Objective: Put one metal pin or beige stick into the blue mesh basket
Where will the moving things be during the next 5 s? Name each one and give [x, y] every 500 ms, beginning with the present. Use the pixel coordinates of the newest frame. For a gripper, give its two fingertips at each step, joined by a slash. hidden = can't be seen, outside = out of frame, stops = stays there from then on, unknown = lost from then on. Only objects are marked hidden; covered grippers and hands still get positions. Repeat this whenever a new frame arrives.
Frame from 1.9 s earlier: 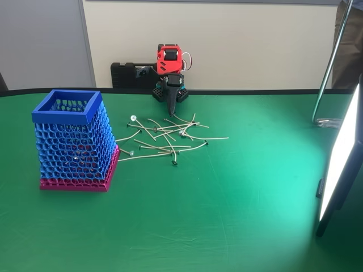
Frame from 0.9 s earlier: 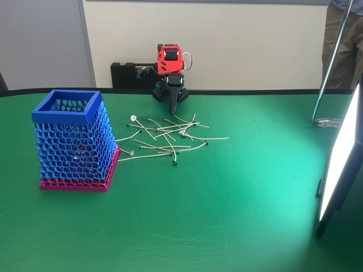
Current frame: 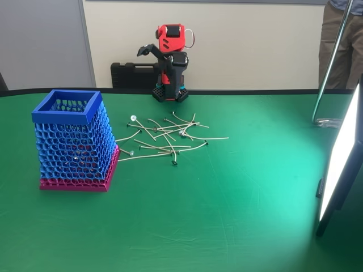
gripper: [177, 98]/[177, 98] [178, 103]/[178, 103] [176, 108]/[176, 108] [175, 114]/[176, 114] [178, 123]/[178, 123] [179, 125]/[181, 126] [179, 127]/[184, 129] [178, 131]/[185, 133] stops

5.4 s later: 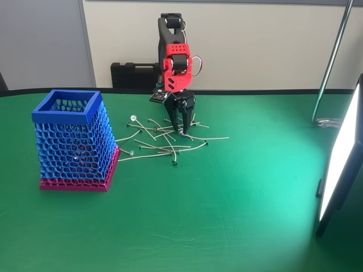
gripper: [177, 132]/[184, 135] [176, 133]/[183, 135] [176, 133]/[181, 135] [176, 133]/[178, 134] [177, 132]/[177, 132] [177, 131]/[177, 131] [177, 129]/[179, 129] [178, 125]/[182, 126] [179, 124]/[182, 126] [178, 125]/[181, 127] [178, 127]/[181, 129]

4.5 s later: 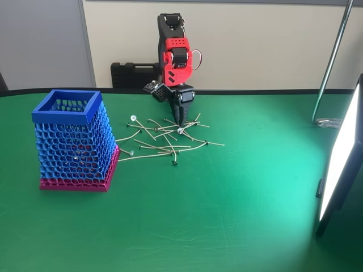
beige stick with metal tab: [200, 140] [200, 140] [199, 140] [199, 140] [198, 140] [201, 136] [205, 128] [209, 102] [204, 57] [144, 24] [90, 28]
gripper: [178, 125]/[181, 127] [178, 127]/[181, 129] [177, 129]/[180, 131] [176, 130]/[179, 132] [176, 131]/[176, 131] [177, 128]/[177, 128] [182, 121]/[182, 121] [184, 101]/[184, 101] [177, 64]/[177, 64] [130, 36]/[130, 36] [85, 39]/[85, 39]

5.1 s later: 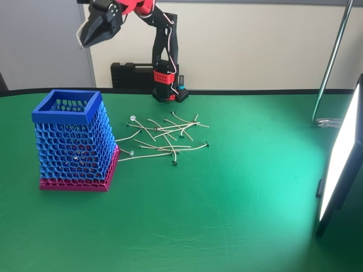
beige stick with metal tab: [80, 31] [65, 74] hidden hidden hidden hidden hidden hidden hidden hidden hidden
gripper: [80, 45]/[80, 45] [66, 77]/[66, 77] [62, 75]/[55, 61] [67, 68]/[65, 63] [128, 63]/[128, 63] [164, 79]/[164, 79] [167, 102]/[167, 102] [168, 115]/[168, 115] stops

